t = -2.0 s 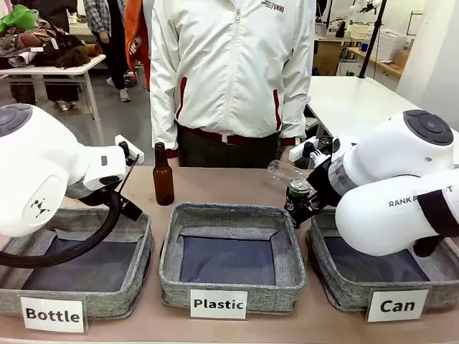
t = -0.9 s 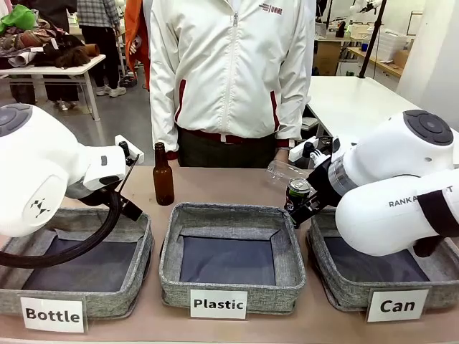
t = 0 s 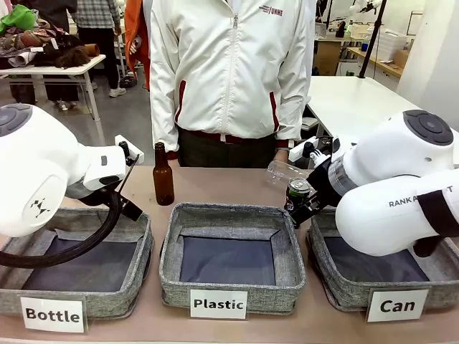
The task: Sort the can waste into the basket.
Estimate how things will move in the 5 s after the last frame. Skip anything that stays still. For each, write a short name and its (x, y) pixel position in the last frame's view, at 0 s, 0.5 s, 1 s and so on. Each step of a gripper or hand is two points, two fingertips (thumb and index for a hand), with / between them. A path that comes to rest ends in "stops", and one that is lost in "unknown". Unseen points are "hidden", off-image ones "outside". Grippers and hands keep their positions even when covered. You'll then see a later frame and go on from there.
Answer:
large clear plastic bottle: (303, 183) (303, 183) (303, 183) (303, 183) (303, 183) (305, 154) (265, 122) (242, 176) (233, 270) (236, 269) (237, 269)
hand on the left: (179, 172)/(174, 182) (179, 172)/(174, 182) (181, 173)/(176, 183) (180, 173)/(175, 183) (181, 172)/(176, 182) (182, 172)/(176, 182) (182, 172)/(176, 182) (181, 168)/(176, 178) (181, 166)/(177, 176) (192, 168)/(187, 178) (191, 169)/(186, 179)
hand on the right: (273, 168)/(277, 178) (273, 168)/(277, 178) (266, 166)/(271, 176) (272, 155)/(282, 162) (286, 179)/(323, 187) (295, 144)/(319, 162) (265, 102)/(247, 135) (248, 148)/(228, 176) (253, 156)/(232, 186) (260, 160)/(258, 172) (264, 163)/(269, 170)
robot's left gripper: (137, 218)/(111, 202) (140, 211)/(116, 198) (17, 170)/(21, 183) outside outside outside (8, 145)/outside (9, 142)/outside (66, 124)/(41, 137) (83, 133)/(56, 144) (87, 160)/(59, 167)
robot's right gripper: (317, 201)/(293, 218) (349, 200)/(320, 206) (431, 183)/(432, 156) outside outside stops

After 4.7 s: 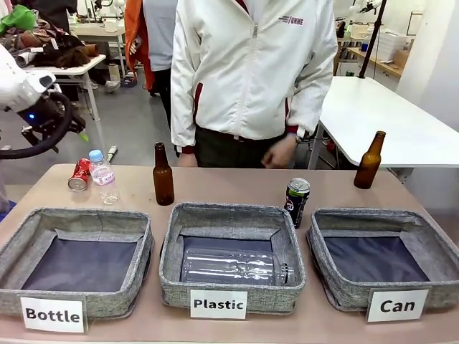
crushed red can: (80, 175) (80, 175) (80, 175) (81, 174) (80, 171) (50, 156) (8, 151) (4, 153) (1, 148) hidden hidden
brown glass bottle: (163, 176) (163, 176) (163, 176) (163, 176) (163, 176) (171, 172) (189, 155) (157, 177) (114, 214) (94, 254) (109, 266)
hand on the left: (196, 169)/(191, 179) (187, 170)/(182, 180) (178, 170)/(173, 180) (174, 169)/(169, 179) (179, 167)/(163, 175) (185, 161)/(160, 173) (201, 141)/(183, 164) (175, 157)/(157, 179) (139, 188)/(120, 208) (126, 223)/(105, 240) (171, 191)/(158, 202)
hand on the right: (263, 161)/(268, 167) (264, 165)/(269, 172) (265, 168)/(270, 176) (266, 170)/(271, 179) (266, 170)/(271, 179) (271, 170)/(276, 179) (275, 170)/(280, 179) (275, 169)/(280, 178) (276, 167)/(282, 176) (277, 166)/(283, 173) (274, 168)/(280, 176)
robot's left gripper: (86, 142)/(59, 152) (93, 166)/(66, 172) (95, 171)/(69, 176) (87, 175)/(80, 176) (90, 173)/(75, 175) (62, 149)/(46, 151) (16, 160)/(3, 157) (17, 169)/(6, 165) outside outside outside

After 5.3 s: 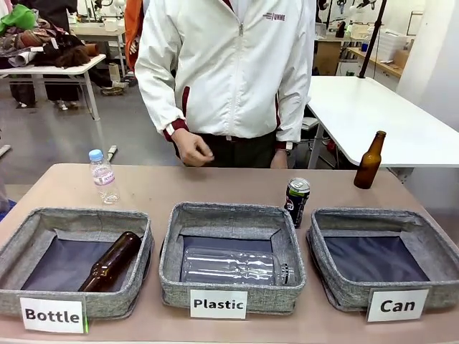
crushed red can: hidden (93, 159) (205, 199) (252, 200) (344, 208) (402, 193) (399, 212) (403, 244) (395, 260) (390, 261) (391, 261)
brown glass bottle: (369, 161) (369, 161) (369, 161) (369, 161) (369, 161) (369, 161) (369, 161) hidden (285, 142) (272, 142) (251, 141)
hand on the left: (212, 154)/(211, 160) (174, 171)/(169, 181) outside (171, 171)/(165, 181) outside (174, 176)/(169, 186) outside (189, 172)/(184, 182) (195, 170)/(190, 180) (211, 159)/(203, 174) (232, 142)/(219, 165)
hand on the right: (271, 168)/(276, 178) (260, 168)/(265, 178) (260, 167)/(265, 176) (260, 167)/(265, 177) (261, 168)/(266, 178) outside outside (362, 154)/(366, 167) (307, 148)/(305, 158) (263, 141)/(256, 153) (252, 137)/(243, 153)
robot's left gripper: outside (98, 166)/(100, 148) (225, 212)/(229, 189) (231, 213)/(236, 189) (339, 223)/(340, 198) (412, 206)/(412, 184) (412, 231)/(411, 203) (417, 225)/(414, 192) (408, 206)/(402, 169) (292, 147)/(280, 116) (77, 143)/(69, 134)
robot's right gripper: outside outside outside outside outside outside outside outside outside outside (409, 190)/(428, 157)

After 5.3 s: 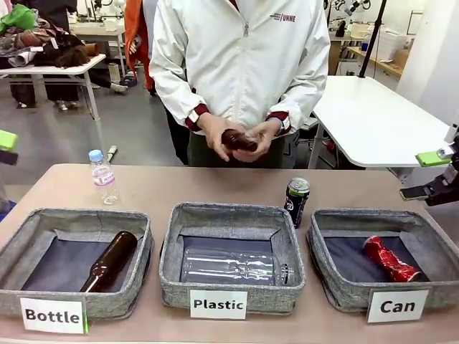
small water bottle with blue cap: (103, 178) (103, 178) (103, 178) (103, 178) (103, 178) (103, 178) (103, 178) (103, 178) (103, 178) (103, 178) (115, 172)
brown glass bottle: (239, 140) (136, 199) (78, 252) (81, 263) (83, 262) stops
hand on the left: (244, 131)/(228, 160) (157, 186)/(121, 198) (101, 236)/(62, 245) (109, 234)/(81, 245) (138, 206)/(120, 216) (167, 178)/(160, 188) (176, 170)/(170, 180) (179, 168)/(173, 178) (182, 165)/(177, 175) (139, 169)/(115, 172) (129, 168)/(102, 172)
hand on the right: (246, 134)/(235, 154) (269, 160)/(275, 165) (283, 166)/(289, 170) (279, 166)/(285, 170) (270, 167)/(276, 173) (261, 168)/(266, 176) (262, 168)/(267, 178) (264, 169)/(269, 178) (266, 170)/(271, 179) (273, 170)/(278, 179) (276, 170)/(281, 179)
robot's left gripper: (14, 144)/(19, 160) (11, 141)/(25, 170) outside/(1, 165) outside outside outside (72, 135)/(66, 160) (55, 132)/(50, 158) (56, 134)/(50, 159) (59, 142)/(53, 166) (51, 165)/(47, 184)
robot's right gripper: (402, 195)/(417, 161) (400, 197)/(415, 162) (401, 197)/(415, 163) (401, 197)/(415, 162) (401, 197)/(415, 162) (400, 197)/(415, 162) (398, 189)/(411, 160) (343, 157)/(343, 165) (348, 160)/(345, 179) (347, 171)/(348, 196) (328, 172)/(328, 197)

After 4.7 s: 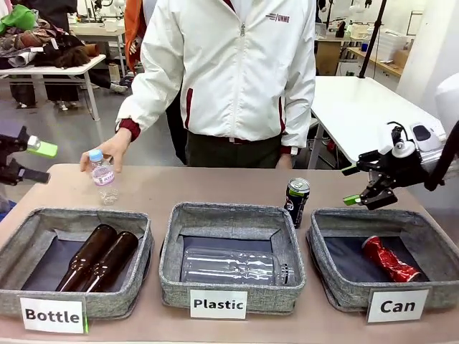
small water bottle with blue cap: (103, 178) (123, 168) (187, 156) (228, 169) (240, 229) (232, 244) stops
hand on the left: (118, 171)/(84, 170) (137, 166)/(113, 174) (192, 145)/(183, 169) (236, 159)/(231, 189) (246, 239)/(232, 244) (238, 199)/(229, 209) (199, 154)/(191, 158) (169, 167)/(163, 176) (171, 170)/(166, 179) stops
hand on the right: (275, 170)/(280, 179) (277, 170)/(282, 179) (275, 171)/(280, 181) (275, 170)/(280, 179) (275, 168)/(280, 177) (273, 168)/(278, 178) (269, 169)/(274, 178) (262, 169)/(267, 178) stops
robot's left gripper: (55, 155)/(49, 177) (53, 166)/(48, 184) stops
robot's right gripper: (342, 175)/(343, 201) (319, 168)/(320, 191) (311, 176)/(318, 199) (297, 187)/(307, 208) (294, 187)/(304, 207) (290, 190)/(301, 209) (289, 195)/(304, 213) (287, 196)/(304, 215) (283, 199)/(301, 217) (281, 200)/(285, 205) (284, 199)/(285, 200)

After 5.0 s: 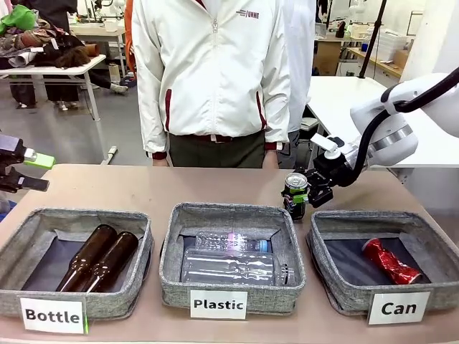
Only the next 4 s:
crushed red can: (392, 263) (392, 263) (392, 263) (392, 263) (393, 262) (397, 261) (400, 259) stops
black and green soda can: (296, 196) (334, 170) (368, 177) (385, 203) (383, 224) (381, 250) (378, 277) stops
hand on the left: (170, 171)/(165, 181) (179, 172)/(173, 182) (190, 171)/(184, 181) (200, 169)/(194, 179) (201, 169)/(195, 179) (192, 171)/(186, 181) (184, 173)/(178, 183) (180, 175)/(175, 185) (177, 177)/(172, 186)
hand on the right: (263, 168)/(268, 178) (270, 169)/(275, 179) (281, 171)/(285, 180) (292, 173)/(296, 182) (294, 174)/(298, 184) (286, 175)/(290, 184) (278, 175)/(282, 184) (274, 174)/(279, 184) (271, 174)/(276, 183)
robot's right gripper: (284, 199)/(285, 200) (303, 163)/(307, 169) (364, 187)/(369, 200) (372, 208)/(376, 221) (375, 212)/(384, 234) (376, 208)/(391, 240) (363, 201)/(368, 225) (351, 188)/(357, 181) (338, 181)/(341, 169)

